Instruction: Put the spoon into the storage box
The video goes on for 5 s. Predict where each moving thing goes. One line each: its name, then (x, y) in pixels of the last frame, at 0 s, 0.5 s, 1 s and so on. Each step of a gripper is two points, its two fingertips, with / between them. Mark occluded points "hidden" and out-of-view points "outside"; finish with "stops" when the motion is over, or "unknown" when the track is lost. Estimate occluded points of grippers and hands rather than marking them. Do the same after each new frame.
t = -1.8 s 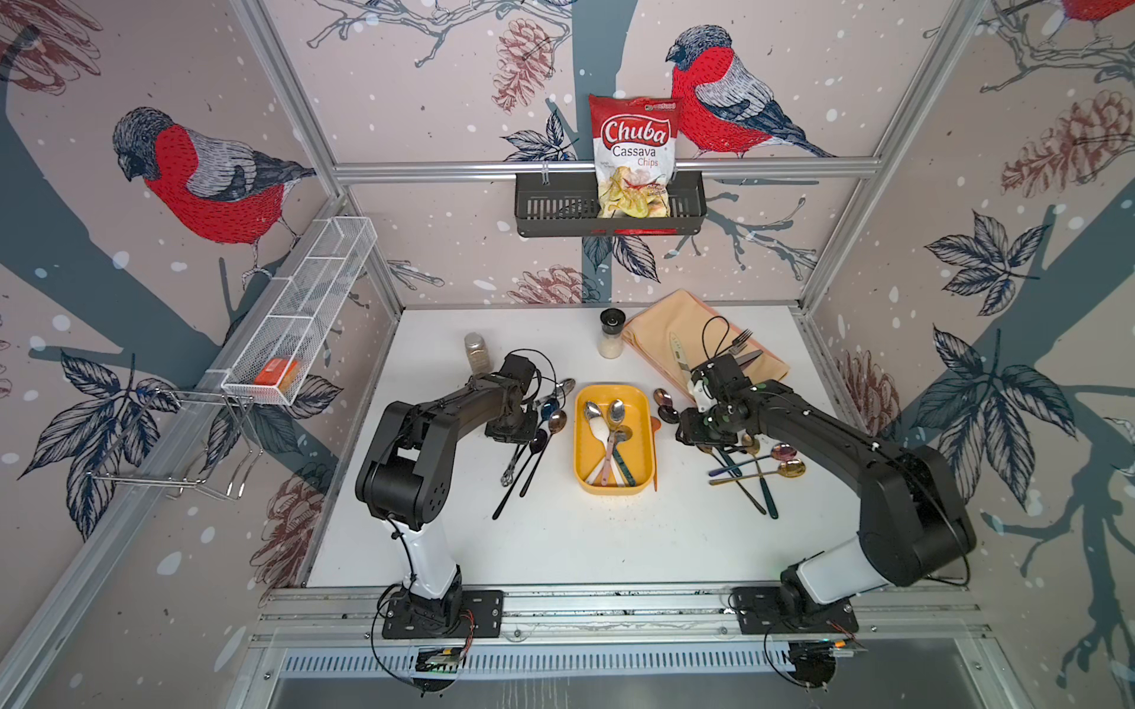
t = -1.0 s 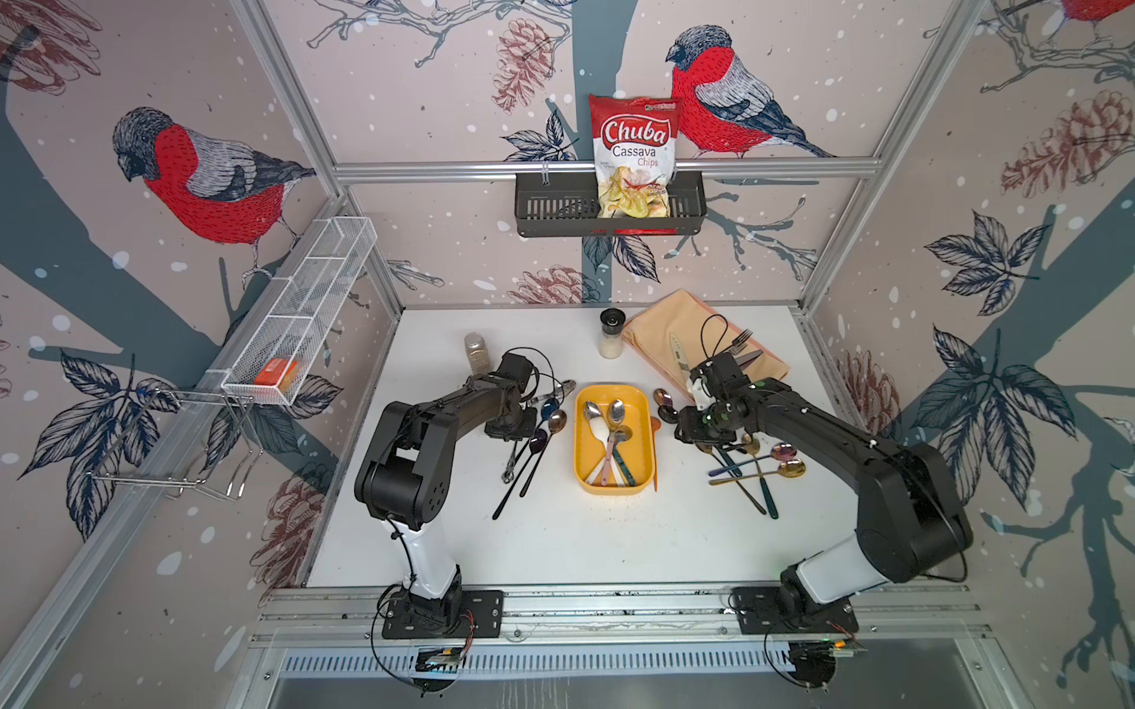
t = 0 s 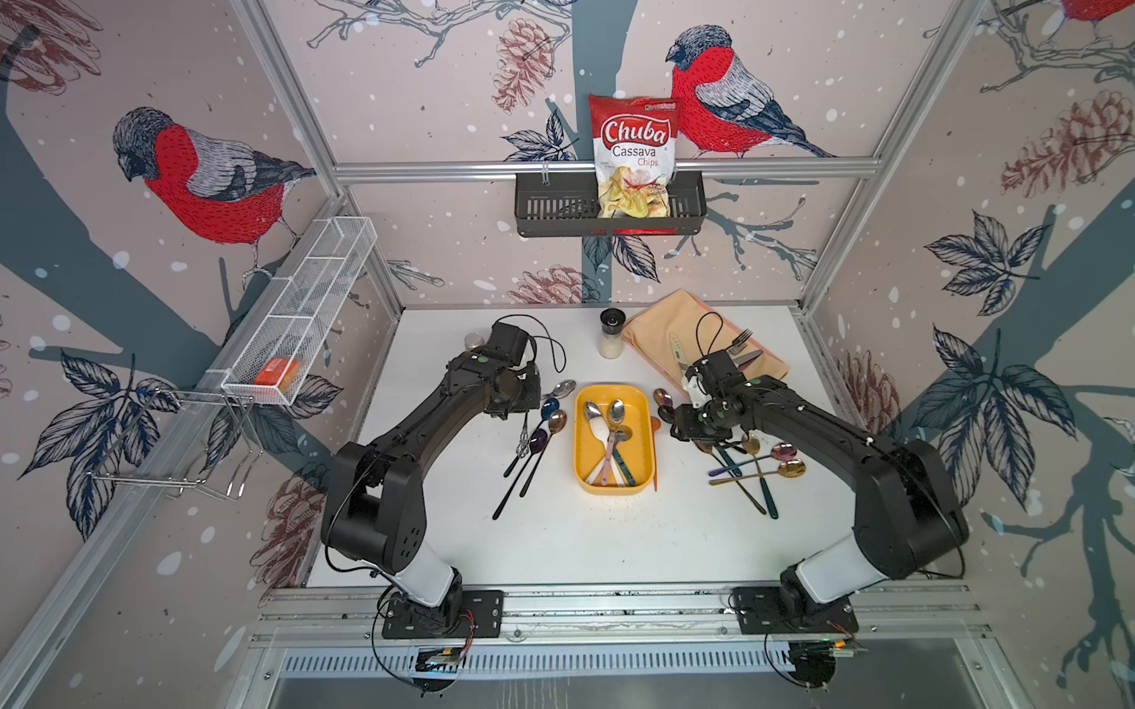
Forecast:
silver spoon with patterned handle: (525, 422) (589, 427) (608, 440) stops
robot's left gripper: (529, 402)/(530, 402) (589, 406)/(590, 406) (603, 426)/(604, 425) (603, 435)/(604, 435) (602, 434)/(611, 431) (572, 397)/(591, 397) (522, 390)/(545, 395) (507, 394)/(531, 401) (507, 397)/(531, 403) (506, 404)/(527, 409) (508, 413)/(523, 415)

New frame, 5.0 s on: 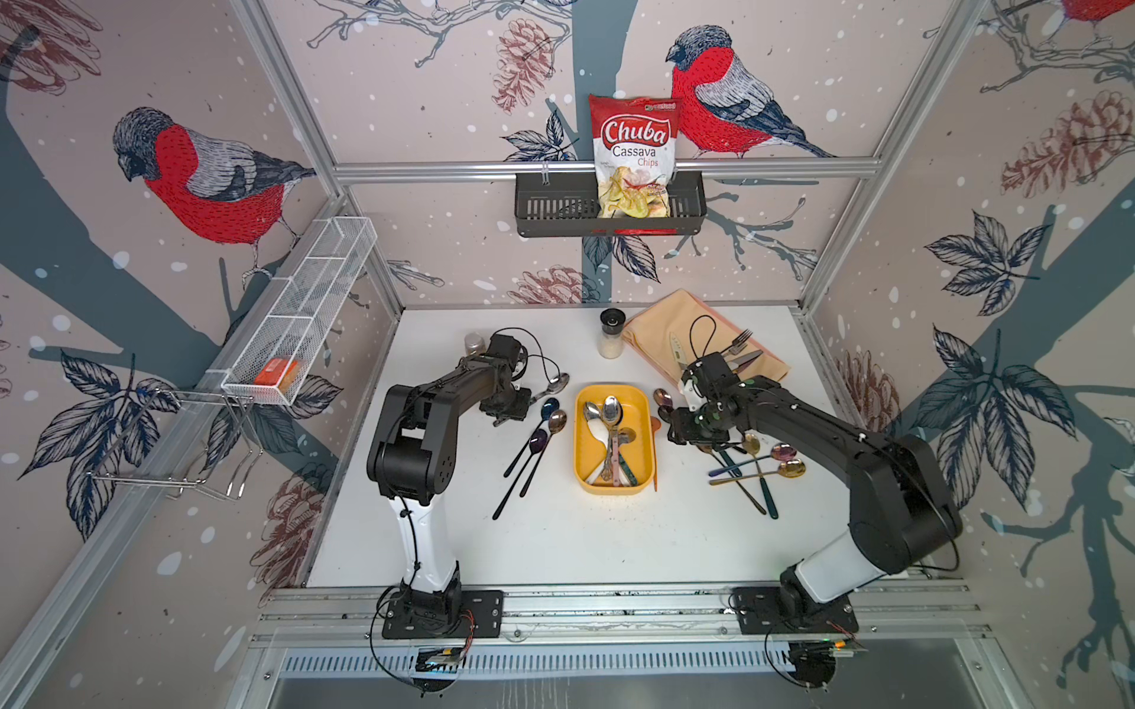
silver spoon with grey handle: (534, 399) (524, 399) (526, 392) (545, 386) (577, 404) (597, 422) (611, 435) stops
robot's left gripper: (508, 413)/(523, 415) (515, 415)/(520, 416) (520, 413)/(524, 414) (541, 398)/(545, 398) (578, 425)/(582, 425) (599, 447)/(603, 446) (603, 458)/(607, 457) (607, 456)/(615, 454) (594, 429)/(606, 429) (529, 451)/(540, 452) (518, 463)/(528, 465)

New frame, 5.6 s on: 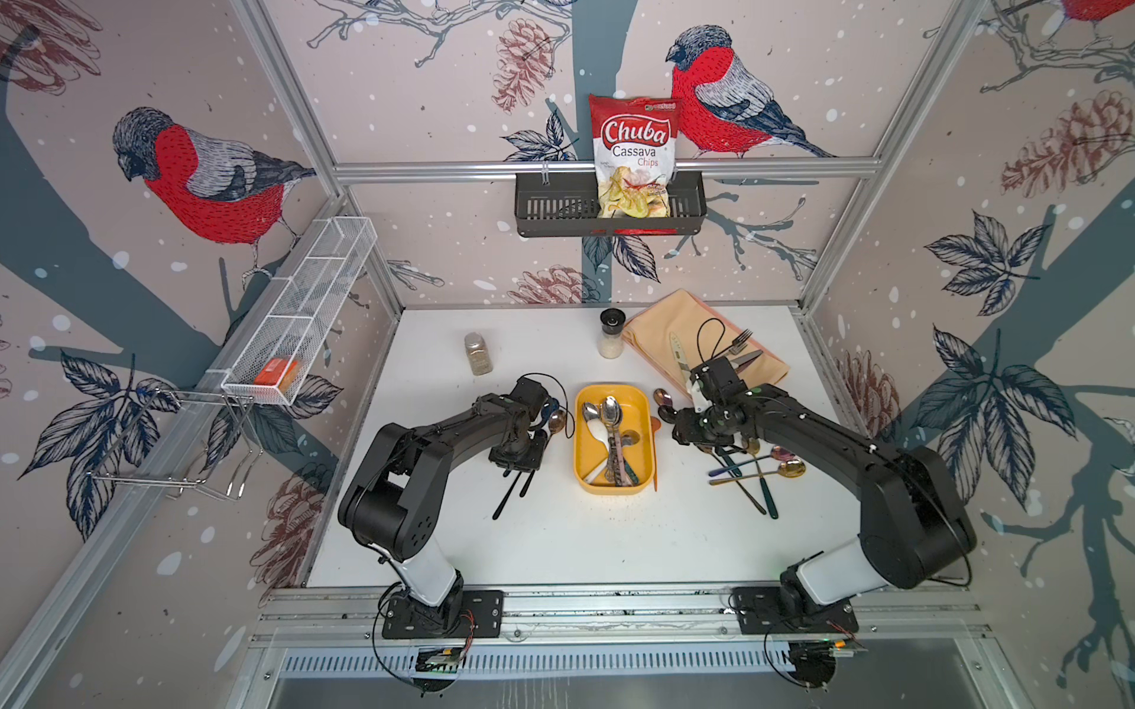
dark purple spoon: (520, 473) (521, 474) (523, 468) (554, 437) (579, 423) (596, 435) (604, 439) stops
robot's left gripper: (520, 466)/(528, 467) (525, 468)/(527, 468) (527, 458)/(528, 459) (545, 423)/(546, 423) (592, 405)/(592, 405) (600, 421)/(600, 421) (602, 432)/(603, 431) (592, 409)/(600, 408) (530, 411)/(543, 413) (524, 424)/(538, 427) (526, 426)/(540, 430)

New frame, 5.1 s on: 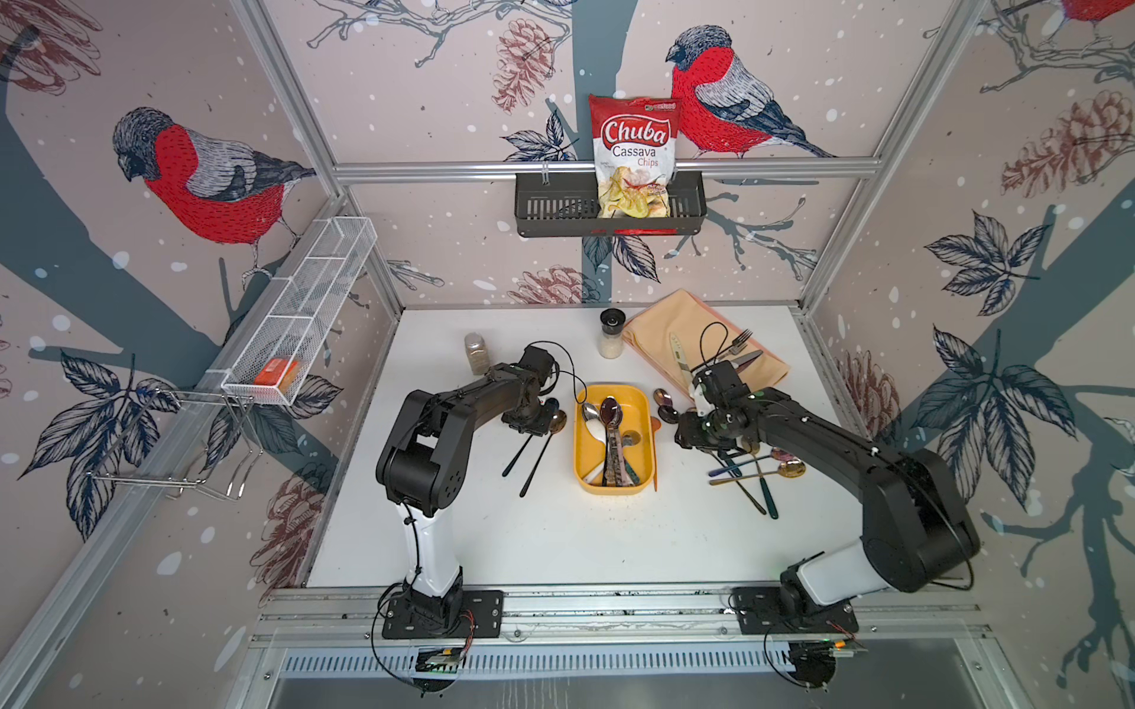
dark blue spoon: (530, 436) (530, 436) (532, 436) (541, 427) (562, 414) (587, 417) (599, 428) (603, 436) stops
robot's left gripper: (528, 426)/(540, 430) (536, 426)/(539, 427) (538, 423)/(539, 423) (537, 411)/(538, 411) (558, 396)/(559, 396) (589, 402)/(590, 401) (600, 415)/(601, 415) (602, 428)/(602, 428) (600, 422)/(607, 420) (567, 401)/(588, 403) (523, 414)/(549, 422)

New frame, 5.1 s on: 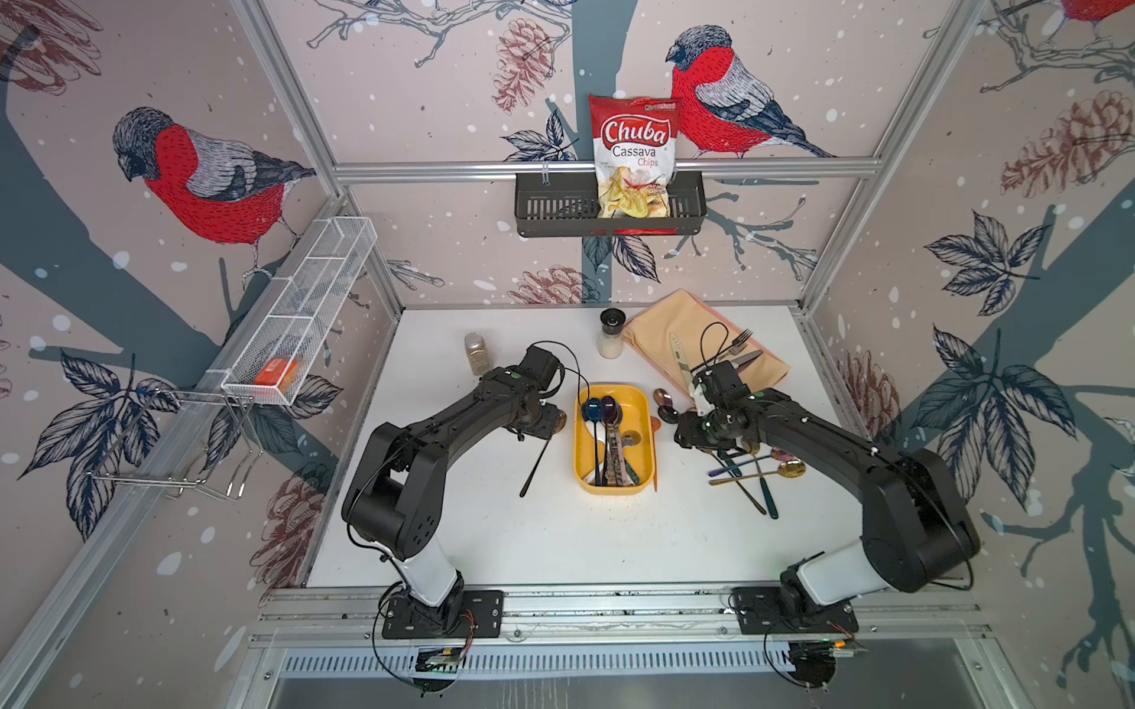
copper spoon with dark handle: (543, 452) (543, 452) (542, 452) (539, 450) (540, 445) (550, 425) (575, 414) (597, 427) (602, 439) stops
robot's left gripper: (521, 421)/(546, 429) (526, 437)/(548, 444) (534, 441)/(550, 446) (544, 444)/(546, 445) (545, 441)/(546, 441) (552, 405)/(553, 405) (579, 402)/(580, 401) (601, 418)/(602, 418) (602, 429)/(603, 428) (601, 429)/(604, 428) (587, 407)/(599, 406)

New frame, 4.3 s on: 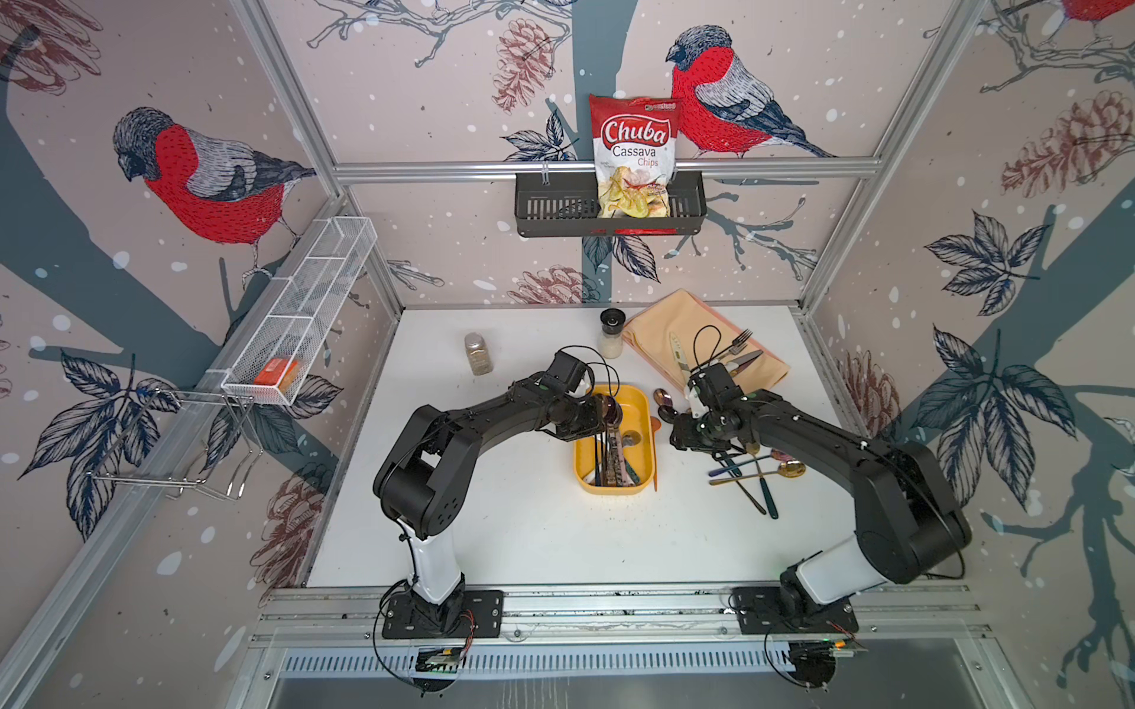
thin orange spoon: (654, 452) (654, 452) (654, 452) (654, 452) (654, 452) (654, 452) (655, 451) (656, 449) (652, 444) (633, 429) (611, 425)
robot's left gripper: (602, 429)/(603, 429) (596, 420)/(607, 418) (566, 412)/(578, 412) (554, 423)/(565, 423) (539, 401)/(550, 401) (530, 399)/(542, 399) (527, 398)/(538, 398) (524, 400)/(535, 399) (515, 408)/(527, 407) (513, 424)/(524, 423) (512, 429)/(523, 427)
robot's right gripper: (671, 441)/(692, 443) (663, 443)/(685, 443) (652, 429)/(675, 429) (632, 426)/(654, 425) (643, 434)/(664, 433) (643, 440)/(660, 439) (646, 438)/(656, 437) (648, 438)/(652, 438) (652, 421)/(655, 421) (629, 388)/(632, 387) (602, 410)/(605, 409)

